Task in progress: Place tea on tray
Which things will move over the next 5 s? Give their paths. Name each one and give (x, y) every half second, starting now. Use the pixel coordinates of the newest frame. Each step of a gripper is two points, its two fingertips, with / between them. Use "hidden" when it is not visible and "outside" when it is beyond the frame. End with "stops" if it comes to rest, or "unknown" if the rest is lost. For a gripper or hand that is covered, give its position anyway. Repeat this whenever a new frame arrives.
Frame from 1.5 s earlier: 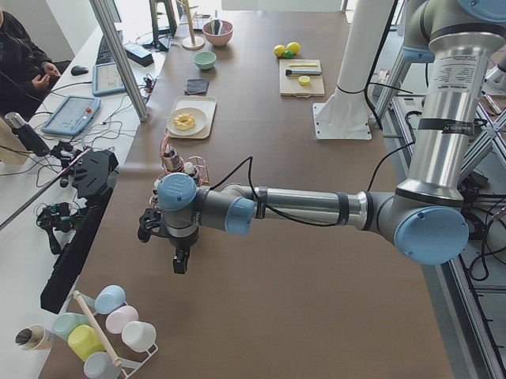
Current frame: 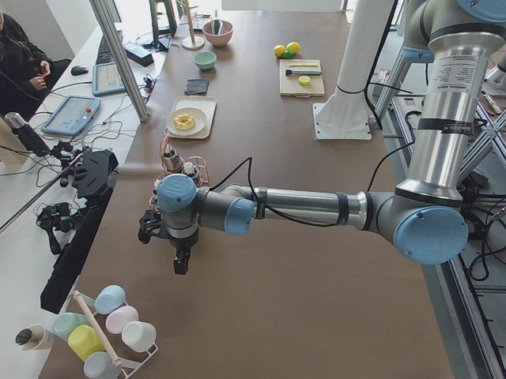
robot's left gripper: (184, 270)/(190, 242) (186, 268)/(192, 241) (185, 260)/(192, 234) (186, 257)/(193, 231) (190, 214)/(197, 191) (189, 176)/(197, 156) (185, 167)/(194, 149) (181, 169)/(191, 151) (178, 175)/(188, 157) stops

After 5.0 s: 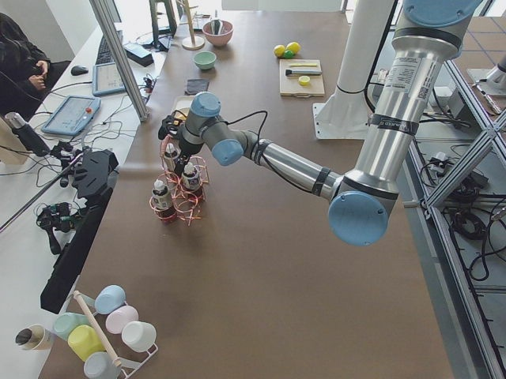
tea bottle with white cap: (191, 181) (191, 181) (191, 181) (191, 181) (190, 177) (189, 173) (191, 165) (201, 149) (212, 133) (230, 119) (244, 110)
robot's left gripper: (178, 173)/(185, 158) (179, 175)/(186, 161) (182, 177)/(189, 163) (183, 175)/(188, 165) (183, 173)/(187, 165) (181, 167)/(184, 161) (176, 149)/(180, 143) (172, 131)/(176, 125) (197, 115)/(200, 109) (222, 104)/(224, 99) (243, 91)/(243, 87)

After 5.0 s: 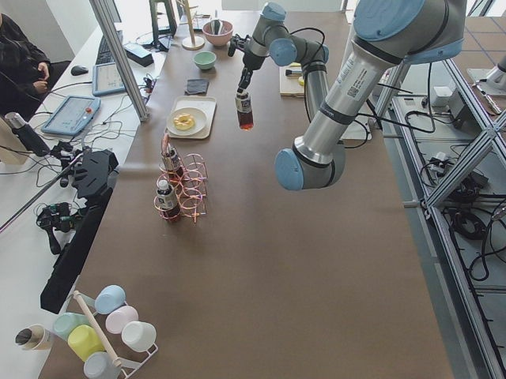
tea bottle with white cap: (244, 110) (250, 108) (257, 106) (261, 104) (261, 104) (261, 104) (261, 104) hidden hidden hidden (261, 104)
robot's left gripper: (243, 91)/(244, 86) (252, 86)/(252, 82) (257, 89)/(257, 85) (257, 91)/(257, 87) (258, 91)/(259, 79) (252, 90)/(253, 78) (235, 101)/(237, 87) (218, 130)/(221, 114) (211, 157)/(215, 140) (203, 192)/(209, 173) (202, 219)/(205, 196)
robot's right gripper: outside outside outside outside outside outside outside outside (231, 4)/outside (226, 12)/(230, 7) (225, 28)/(231, 24)

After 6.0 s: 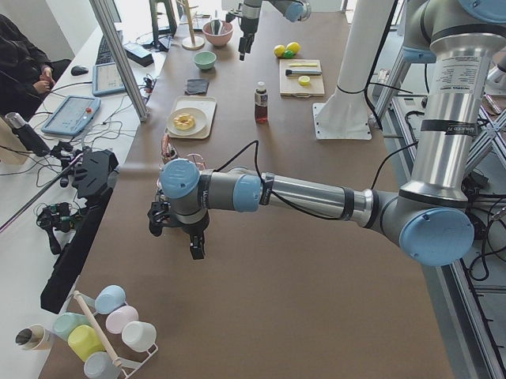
tea bottle with white cap: (261, 104) (261, 104) (261, 104) (261, 104) (261, 104) (261, 104) (259, 103) (257, 101) (247, 96) (227, 87) (207, 78)
robot's right gripper: (240, 61)/(246, 54) (251, 73)/(256, 65) (257, 84)/(261, 74) (259, 89)/(263, 80) (260, 91)/(263, 82) (260, 91)/(262, 84) (259, 93)/(261, 87) (255, 90)/(257, 86) (248, 82)/(250, 79) (225, 63)/(227, 60) (196, 60)/(198, 57)

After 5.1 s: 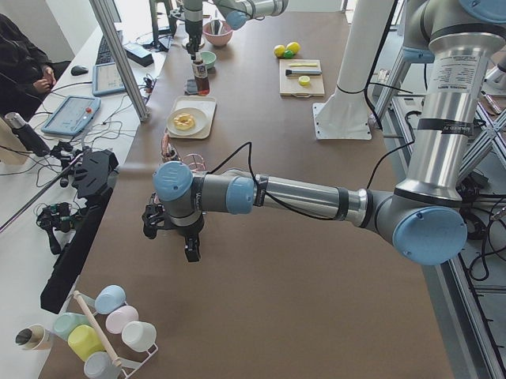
tea bottle with white cap: (201, 76) (198, 81) (196, 86) stops
robot's left gripper: (196, 257)/(196, 229) (195, 256)/(195, 228) (194, 256)/(195, 229) (194, 256)/(195, 229) (194, 257)/(195, 229) (196, 260)/(196, 232) (201, 266)/(201, 238) (205, 270)/(204, 241) (208, 271)/(207, 243) stops
robot's right gripper: (191, 64)/(194, 60) (187, 71)/(190, 67) (187, 75)/(189, 71) (186, 78)/(191, 70) (185, 73)/(191, 63) (202, 52)/(208, 43) (225, 40)/(229, 30) (243, 25)/(244, 13) (250, 4)/outside stops

